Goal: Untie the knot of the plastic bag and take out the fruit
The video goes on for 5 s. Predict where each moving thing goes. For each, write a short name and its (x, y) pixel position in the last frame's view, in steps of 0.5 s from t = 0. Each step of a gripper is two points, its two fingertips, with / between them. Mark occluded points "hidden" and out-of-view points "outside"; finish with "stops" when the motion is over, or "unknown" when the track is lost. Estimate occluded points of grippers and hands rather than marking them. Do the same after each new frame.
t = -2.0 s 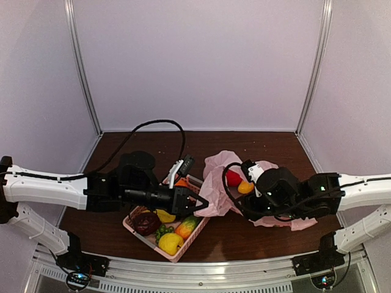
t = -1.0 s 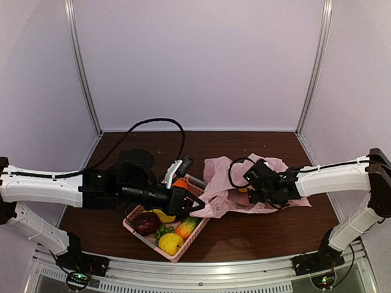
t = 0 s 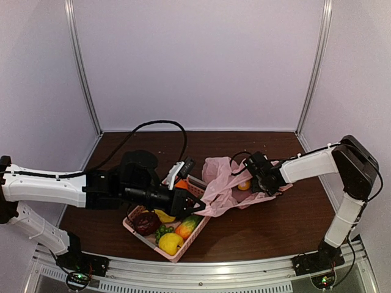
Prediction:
pink plastic bag: (237, 186) (243, 180) (245, 176) (247, 174) (251, 179) (255, 184) stops
red-orange apple: hidden hidden (253, 181) (250, 185) (247, 177) (216, 173) hidden hidden (172, 197) hidden (164, 193)
large bright red round fruit: hidden hidden (261, 170) (261, 170) hidden (265, 182) stops
robot's left gripper: (205, 207)/(205, 207) (210, 204)/(210, 204) (212, 201)/(212, 201) (213, 190)/(213, 190) (194, 179)/(208, 179) (130, 150)/(147, 148) (100, 161)/(117, 158) (92, 158)/(111, 157) (93, 159)/(112, 158) (93, 159)/(113, 158) (100, 161)/(117, 161)
robot's right gripper: (257, 183)/(271, 181) (254, 171)/(269, 170) (245, 173)/(255, 172) (240, 186)/(247, 183) (239, 176)/(244, 172) (209, 166)/(216, 159) (161, 179)/(177, 169) (161, 195)/(176, 186) (160, 195)/(174, 187) (153, 194)/(172, 184) (150, 175)/(171, 165)

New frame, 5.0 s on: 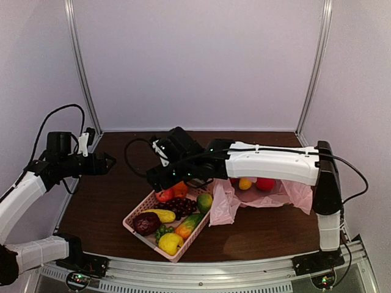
pink plastic bag: (257, 186) (257, 186) (254, 186) (253, 186) (253, 182) (251, 183) (249, 185) (247, 187) (247, 184) stops
robot's left gripper: (99, 161)/(116, 161) (130, 172)/(144, 173) (185, 190)/(200, 193) (213, 199)/(226, 200) (227, 196)/(227, 196) (223, 194)/(223, 194) (221, 192)/(221, 192) (215, 196)/(215, 196) (217, 202)/(217, 202) stops
robot's right gripper: (150, 179)/(170, 169) (191, 153)/(215, 145) (243, 163)/(262, 158) (244, 186)/(257, 181) (236, 191)/(249, 188) (242, 220)/(254, 216) (238, 218)/(249, 214) (240, 193)/(254, 192) (246, 176)/(264, 175) (251, 173)/(270, 171) (253, 175)/(269, 173)

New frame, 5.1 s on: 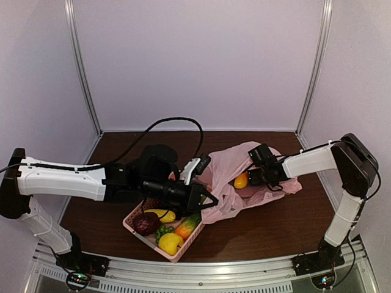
pink plastic bag: (246, 181) (247, 180) (248, 179) (248, 179) (246, 179) (246, 187) stops
large bright red round fruit: hidden hidden (245, 181) (235, 197) (234, 198) (227, 176) (189, 189) (159, 197) hidden hidden hidden
robot's left gripper: (217, 203)/(217, 203) (215, 201)/(215, 201) (217, 197)/(217, 197) (216, 192)/(216, 192) (214, 189)/(215, 189) (182, 168)/(199, 169) (110, 152)/(128, 151) (94, 154)/(113, 155) stops
robot's right gripper: (252, 175)/(269, 173) (249, 172)/(265, 169) (239, 185)/(254, 177) (227, 207)/(240, 195) (226, 204)/(240, 192) (217, 182)/(232, 169) (179, 199)/(199, 183) (148, 211)/(169, 197) (171, 207)/(191, 197) (175, 214)/(194, 203) (172, 215)/(195, 202)

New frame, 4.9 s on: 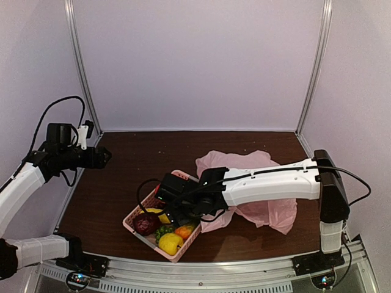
pink plastic bag: (246, 190) (246, 190) (246, 190) (246, 190) (246, 190) (246, 189) (246, 186) (246, 186) (245, 184) (240, 170) (238, 166)
yellow-orange mango: hidden hidden hidden hidden hidden hidden (241, 181) (241, 181) (240, 180) (238, 170) hidden
robot's left gripper: (92, 154)/(111, 155) (92, 154)/(111, 155) (96, 157)/(113, 157) (132, 171)/(146, 171) (186, 199)/(201, 203) (206, 206)/(216, 207) (219, 194)/(219, 194) (216, 195)/(216, 195) (215, 196)/(215, 196) (212, 200)/(212, 200) (209, 196)/(209, 196)
robot's right gripper: (173, 215)/(195, 203) (171, 215)/(194, 202) (148, 206)/(171, 189) (189, 176)/(213, 165) (235, 179)/(254, 171) (239, 190)/(254, 181) (232, 209)/(242, 200) (235, 219)/(244, 210) (244, 207)/(254, 200) (237, 176)/(248, 172) (235, 167)/(249, 164)

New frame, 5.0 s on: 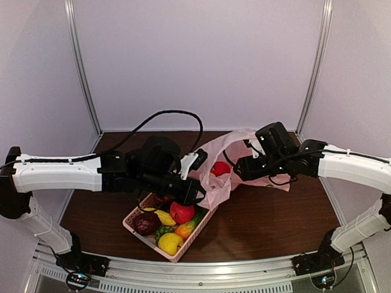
pink plastic bag: (238, 166) (238, 168) (240, 168) (241, 173) (240, 175) (241, 176) (241, 174) (240, 176) (239, 177) (240, 181) (241, 184)
yellow-orange mango: hidden (235, 178) (243, 181) (243, 185) (243, 186) hidden (242, 168) (232, 177) (223, 186) (231, 173) (206, 180)
small red fruit: (221, 170) (221, 171) (229, 175) (229, 175) (228, 173) (227, 173) (228, 173) (228, 173) (228, 172) (227, 174) (227, 175)
robot's left gripper: (208, 198)/(208, 198) (207, 196)/(207, 196) (206, 192)/(206, 192) (209, 194)/(210, 194) (208, 194)/(208, 194) (207, 194)/(207, 194) (206, 193)/(207, 193) (205, 191)/(206, 191) (200, 181)/(200, 181) (200, 181)/(206, 182) (157, 149)/(174, 151)
robot's right gripper: (235, 169)/(248, 166) (225, 169)/(241, 167) (231, 167)/(250, 164) (227, 177)/(248, 174) (232, 182)/(254, 178) (241, 186)/(255, 184) (239, 180)/(251, 178) (229, 176)/(238, 174) (222, 199)/(230, 193) (231, 188)/(238, 181) (215, 188)/(222, 180)

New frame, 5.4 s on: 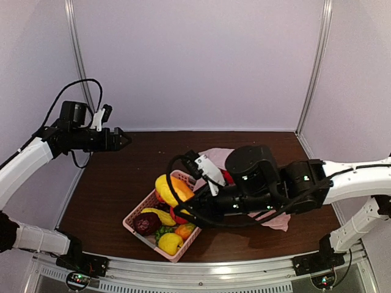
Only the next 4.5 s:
pink plastic bag: (241, 186) (242, 186) (246, 184) (250, 183) (250, 184) (250, 184) (248, 188) (246, 192) stops
yellow-orange mango: (176, 194) (156, 207) (178, 188) (194, 181) (195, 189) hidden hidden (196, 191) stops
robot's left gripper: (115, 143)/(132, 141) (99, 146)/(117, 146) (91, 144)/(111, 144) (89, 144)/(110, 144) (90, 145)/(111, 145) (90, 145)/(111, 145) (93, 147)/(112, 148) (122, 159)/(138, 160) (183, 201)/(196, 205) (210, 218)/(224, 220)
robot's right gripper: (175, 211)/(186, 201) (147, 232)/(161, 225) (175, 199)/(189, 195) (192, 188)/(206, 184) (191, 195)/(208, 190) (189, 196)/(209, 190) (176, 173)/(197, 168) (190, 149)/(209, 146) (231, 161)/(248, 158) (244, 164)/(258, 160)

